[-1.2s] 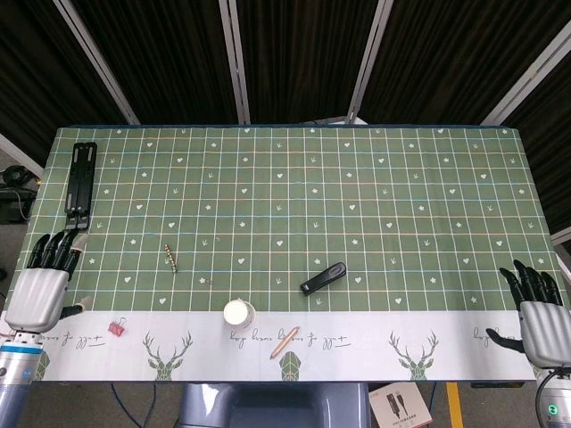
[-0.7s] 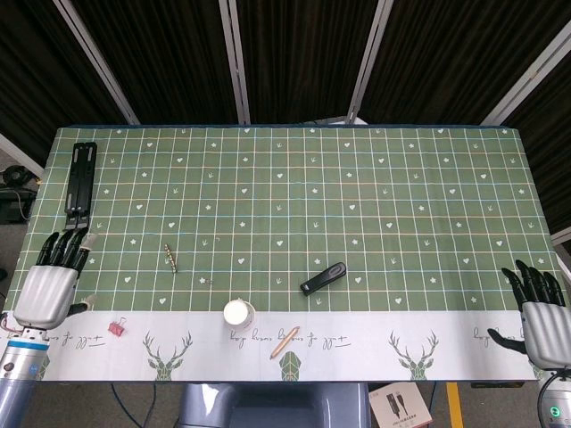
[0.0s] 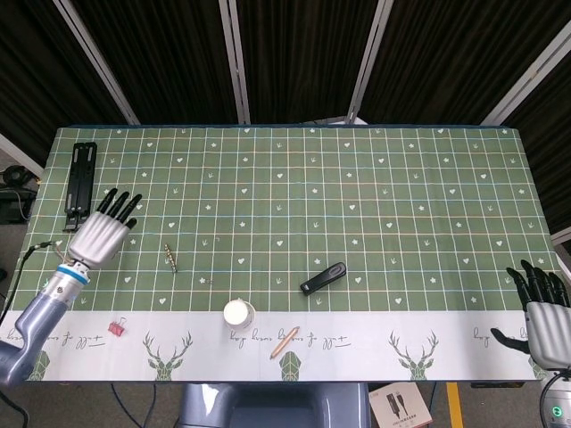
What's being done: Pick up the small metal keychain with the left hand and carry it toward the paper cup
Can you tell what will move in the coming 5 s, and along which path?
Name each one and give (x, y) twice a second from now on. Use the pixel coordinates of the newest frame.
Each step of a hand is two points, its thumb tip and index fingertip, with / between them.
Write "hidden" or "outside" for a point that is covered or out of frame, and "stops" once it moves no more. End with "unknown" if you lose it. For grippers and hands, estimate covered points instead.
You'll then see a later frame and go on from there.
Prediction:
small metal keychain: (170, 259) (170, 259) (170, 259) (170, 259) (172, 259) (175, 259) (177, 259) (182, 250) (190, 248) stops
left hand: (120, 253)/(135, 221) (163, 248)/(171, 228) (168, 253)/(177, 234) (168, 255)/(176, 239) (170, 256)/(176, 243) (172, 256)/(178, 247) (174, 257)/(178, 250) (178, 248)/(183, 241) (186, 246)/(195, 242) (186, 246)/(196, 247) (188, 250)/(198, 250)
right hand: (492, 329)/(508, 268) (500, 330)/(520, 270) (501, 330)/(522, 269) (499, 329)/(520, 268) (499, 329)/(519, 269) (497, 330)/(517, 269) (497, 330)/(517, 269) (497, 330)/(519, 269) (497, 329)/(518, 268) (495, 328)/(518, 267) (492, 325)/(514, 265)

